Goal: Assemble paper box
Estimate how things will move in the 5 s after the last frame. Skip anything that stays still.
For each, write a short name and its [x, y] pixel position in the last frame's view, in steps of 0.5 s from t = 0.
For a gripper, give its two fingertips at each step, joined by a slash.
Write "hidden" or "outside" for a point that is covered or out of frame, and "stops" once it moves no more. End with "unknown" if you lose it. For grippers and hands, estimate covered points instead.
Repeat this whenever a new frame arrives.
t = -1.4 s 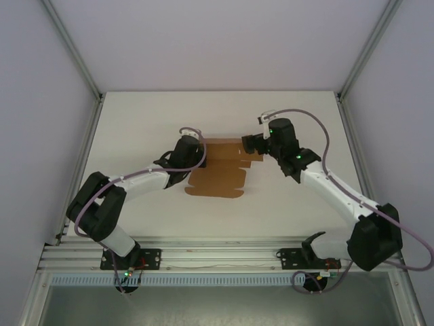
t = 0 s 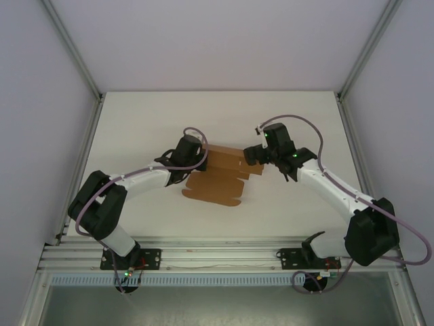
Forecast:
brown cardboard box: [220, 172] [219, 174] [218, 175] [218, 176] [221, 173] [224, 169] [226, 166] [229, 164] stops
robot's left gripper: [206, 155]/[207, 156] [209, 158]/[209, 158] [208, 160]/[209, 160] [209, 159]/[210, 159] [213, 157]/[214, 158] [212, 157]/[213, 158] [214, 156]/[215, 157] [215, 155]/[215, 155] [215, 153]/[216, 153] stops
robot's right gripper: [246, 153]/[268, 140] [253, 155]/[273, 139] [253, 161]/[271, 144] [248, 164]/[264, 146] [252, 163]/[260, 142] [243, 151]/[245, 147] [242, 143]/[244, 139] [242, 141]/[244, 139] [244, 145]/[266, 135] [266, 131]/[293, 126] [250, 143]/[274, 134]

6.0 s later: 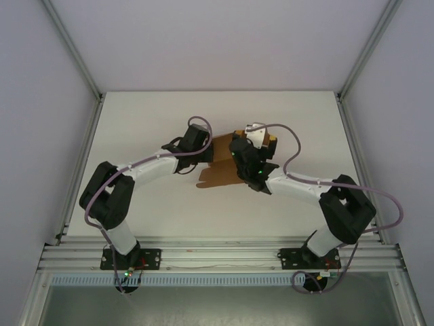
brown cardboard box: [233, 156] [230, 155] [229, 153] [228, 153] [227, 153] [224, 155] [225, 158] [226, 161] [226, 163] stops
robot's left gripper: [212, 152]/[213, 152] [212, 145]/[213, 146] [211, 140]/[212, 140] [210, 141]/[211, 141] [211, 140]/[212, 140] [207, 140]/[208, 141] [206, 139]/[207, 139] [210, 145]/[211, 145] [213, 149]/[214, 149] stops
robot's right gripper: [239, 133]/[265, 132] [261, 145]/[288, 144] [262, 161]/[282, 162] [257, 155]/[273, 155] [247, 149]/[262, 147] [238, 148]/[246, 149] [237, 147]/[240, 147] [261, 147]/[275, 146] [260, 148]/[268, 144] [258, 154]/[263, 150] [259, 151]/[260, 150]

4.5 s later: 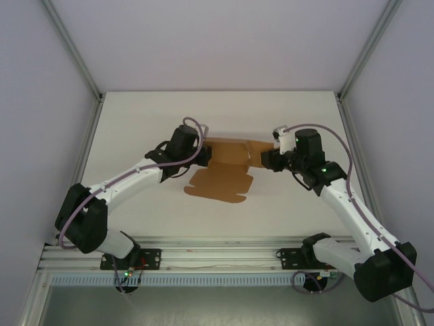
brown cardboard box: [224, 166] [227, 164] [230, 162] [233, 160] [231, 163] [229, 166] [226, 166] [225, 167] [229, 163] stops
robot's right gripper: [258, 154]/[263, 150] [259, 151]/[260, 151] [262, 144]/[262, 144] [260, 140]/[262, 139] [281, 137]/[307, 133] [266, 154]/[284, 150] [256, 156]/[264, 150] [247, 162]/[254, 154] [241, 151]/[248, 147] [235, 152]/[244, 147] [233, 150]/[243, 145]

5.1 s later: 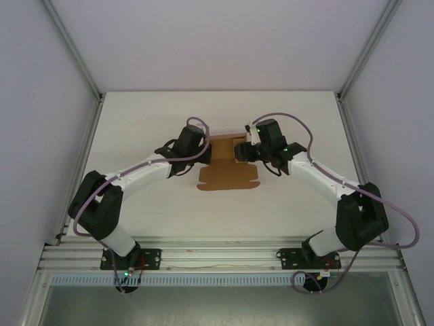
brown cardboard box: [227, 162] [235, 160] [243, 157] [244, 157] [241, 159] [237, 164] [227, 177] [219, 183] [222, 176] [222, 175] [219, 172]
robot's left gripper: [211, 150]/[212, 150] [213, 149]/[214, 149] [220, 148]/[221, 148] [223, 146]/[224, 146] [223, 148]/[224, 148] [220, 148]/[221, 148] [215, 156]/[216, 157] [214, 170]/[215, 170] [219, 162]/[220, 163] [223, 155]/[227, 167] [210, 121]/[228, 140]
robot's right gripper: [233, 151]/[243, 146] [241, 146]/[245, 144] [255, 140]/[255, 140] [259, 138]/[260, 138] [254, 139]/[263, 138] [241, 143]/[265, 138] [265, 143]/[291, 142] [272, 148]/[299, 148] [274, 149]/[300, 150] [275, 150]/[302, 150] [277, 151]/[304, 151]

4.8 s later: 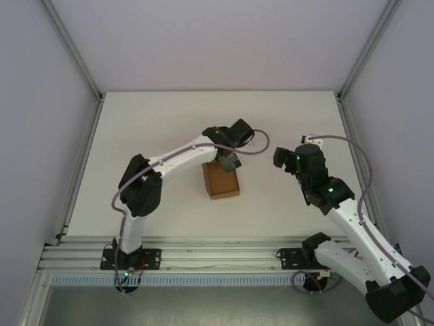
brown cardboard box: [220, 175] [216, 169] [212, 164] [213, 159] [231, 156] [231, 156] [233, 155] [235, 154] [235, 152] [226, 146] [225, 149]
robot's left gripper: [223, 140]/[233, 163] [164, 119]/[190, 126] [150, 152]/[175, 152] [152, 149]/[177, 148] [161, 151]/[185, 150] [192, 131]/[209, 144] [210, 128]/[214, 147] [218, 140]/[218, 142] [220, 136]/[220, 137] [214, 134]/[215, 134] [215, 139]/[215, 139]
robot's right gripper: [278, 151]/[305, 151] [255, 157]/[276, 145] [216, 163]/[219, 148] [231, 162]/[232, 160] [238, 177]/[248, 176] [245, 151]/[270, 143] [247, 149]/[260, 133] [252, 149]/[255, 145] [255, 143]/[255, 143] [243, 136]/[243, 136] [240, 136]/[241, 136]

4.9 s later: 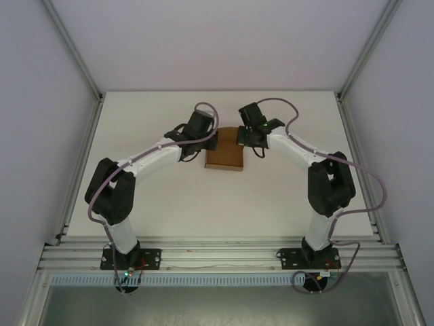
brown cardboard box: [226, 148] [223, 155] [221, 161] [218, 164] [215, 166] [215, 165] [218, 163] stops
robot's left gripper: [215, 138]/[216, 138] [212, 145]/[212, 145] [210, 156]/[211, 156] [195, 165]/[215, 167] [178, 155]/[198, 149] [193, 164]/[205, 159] [201, 160]/[208, 157] stops
robot's right gripper: [241, 136]/[241, 136] [238, 140]/[238, 140] [237, 151]/[238, 151] [235, 155]/[236, 155] [230, 160]/[232, 159] [228, 166]/[231, 164] [230, 175]/[239, 169] [234, 182]/[255, 170] [235, 149]/[259, 145] [228, 159]/[247, 158] [228, 160]/[243, 161]

